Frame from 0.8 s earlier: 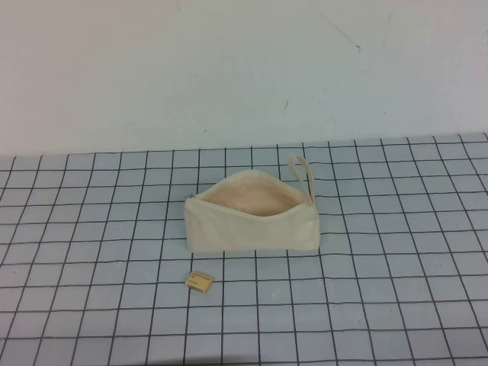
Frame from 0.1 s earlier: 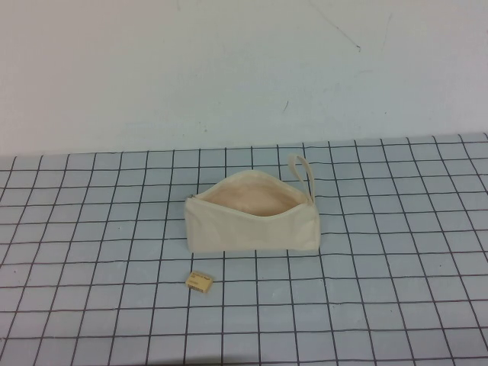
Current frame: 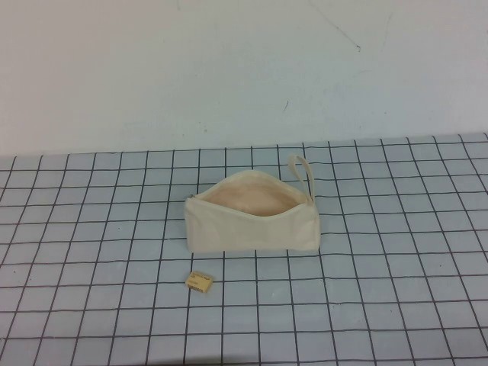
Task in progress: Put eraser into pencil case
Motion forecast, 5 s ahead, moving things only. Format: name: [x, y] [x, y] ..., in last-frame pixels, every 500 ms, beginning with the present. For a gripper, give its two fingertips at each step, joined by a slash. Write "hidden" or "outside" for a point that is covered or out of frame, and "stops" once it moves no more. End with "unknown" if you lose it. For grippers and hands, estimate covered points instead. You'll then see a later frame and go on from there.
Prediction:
robot's left gripper: outside outside outside outside outside [54, 223]/[54, 223] [179, 263]/[184, 266] [190, 282]/[215, 296] [193, 286]/[209, 295] [236, 138]/[254, 147] [203, 121]/[211, 125]

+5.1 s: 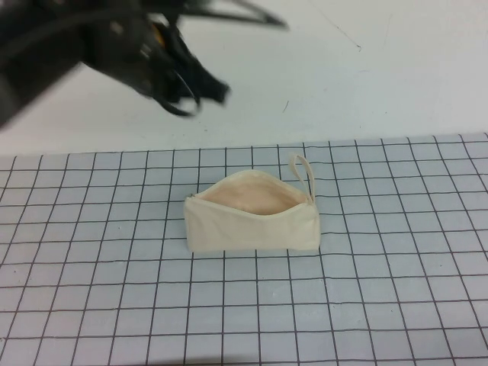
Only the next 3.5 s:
robot's left gripper: [177, 79]/[180, 80] [13, 87]/[13, 87] [14, 279]/[14, 279] outside outside outside outside outside

